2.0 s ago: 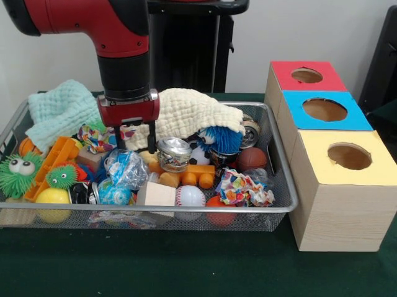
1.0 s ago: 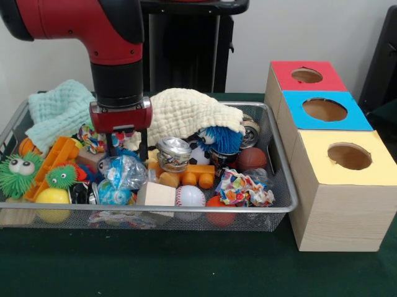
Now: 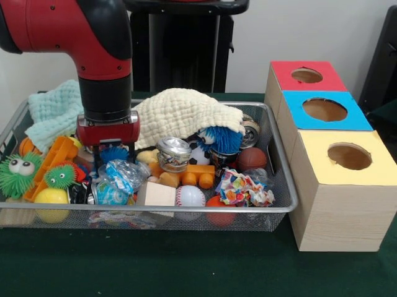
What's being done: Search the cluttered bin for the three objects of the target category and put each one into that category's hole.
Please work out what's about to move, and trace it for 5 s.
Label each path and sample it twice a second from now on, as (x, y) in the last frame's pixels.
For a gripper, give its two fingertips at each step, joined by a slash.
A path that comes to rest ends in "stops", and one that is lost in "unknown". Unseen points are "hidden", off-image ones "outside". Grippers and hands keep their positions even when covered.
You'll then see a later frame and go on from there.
gripper: (125, 175)/(103, 177) (123, 174)/(101, 177) (113, 163)/(89, 165) (98, 143)/(73, 143) (107, 142)/(81, 142) (137, 146)/(113, 147) (141, 148)/(118, 150) (136, 153)/(114, 155) (129, 158)/(106, 159) (124, 158)/(101, 160) (133, 156)/(110, 157)

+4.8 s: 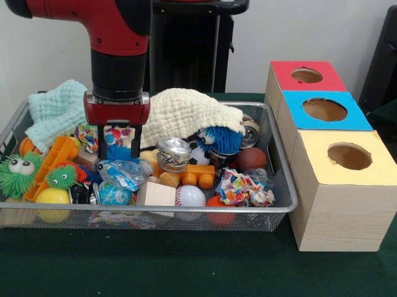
crushed clear plastic bottle: (126, 174) (126, 174) (126, 174) (126, 174) (126, 174) (126, 174) (126, 174) (126, 174) (125, 175) (123, 181) (121, 187)
gripper: (127, 158)/(104, 160) (144, 148)/(120, 148) (154, 141)/(131, 137) (147, 138)/(125, 133) (145, 145)/(125, 139) (151, 152)/(133, 146) (149, 155)/(130, 149) (147, 155)/(128, 149) (141, 156)/(122, 149) (132, 165)/(112, 158) (127, 174)/(107, 167)

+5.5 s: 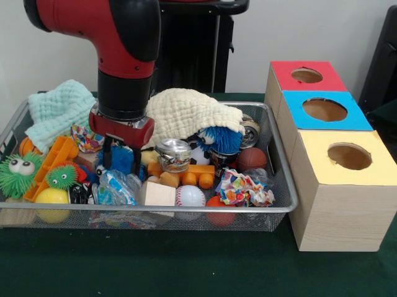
gripper: (127, 176)/(107, 169) (131, 177)/(111, 170) (137, 177)/(116, 171) (140, 181)/(119, 174) (136, 186)/(116, 180) (134, 188)/(114, 181) (135, 188)/(115, 181) (135, 188)/(115, 181) (134, 189)/(114, 182) (133, 189)/(115, 183) (125, 190)/(125, 190)

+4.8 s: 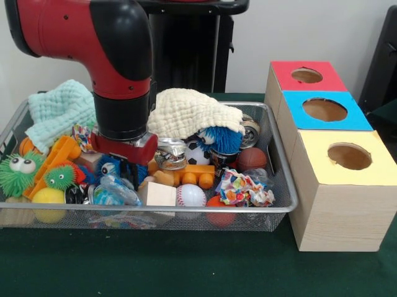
crushed clear plastic bottle: (120, 191) (122, 192) (122, 193) (120, 193) (121, 198) (122, 202) (124, 202) (127, 197) (130, 193) stops
blue spiky toy with eyes: (121, 170) (122, 171) (122, 171) (122, 171) (121, 171) (121, 171) (121, 172) (120, 174) (119, 178) stops
gripper: (126, 189)/(126, 189) (125, 191)/(125, 191) (129, 194)/(129, 194) (130, 195)/(130, 195) (135, 192)/(114, 187) (138, 191)/(117, 186) (139, 190)/(118, 185) (141, 196)/(119, 192) (142, 209)/(121, 204) (132, 212)/(130, 211) (129, 211)/(129, 211)

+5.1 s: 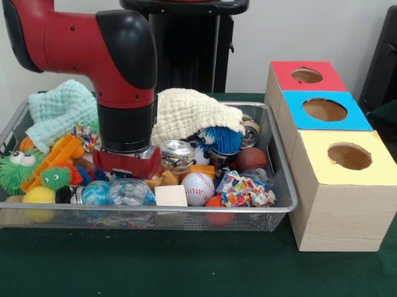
crushed clear plastic bottle: (130, 194) (114, 192) (114, 192) (114, 192) (114, 192) (114, 192) (114, 192) (114, 192) (112, 192) (109, 192) (109, 192)
blue spiky toy with eyes: (118, 179) (122, 168) stops
gripper: (129, 209)/(129, 209) (118, 185)/(118, 185) (113, 157)/(113, 157) (124, 157)/(104, 153) (139, 167)/(116, 163) (158, 176)/(135, 170) (151, 172)/(131, 164) (125, 168)/(110, 158) (112, 174)/(99, 162) (108, 175)/(97, 162) (107, 176)/(95, 163)

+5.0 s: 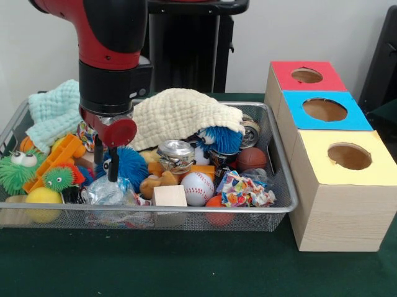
gripper: (107, 176)/(95, 163) (106, 178)/(94, 165) (103, 183)/(91, 170) (104, 190)/(91, 177) (101, 197)/(87, 184) (94, 210)/(81, 195) (90, 210)/(78, 196) (90, 192)/(77, 179) (91, 170)/(77, 157) (96, 172)/(82, 159) (107, 178)/(93, 165)

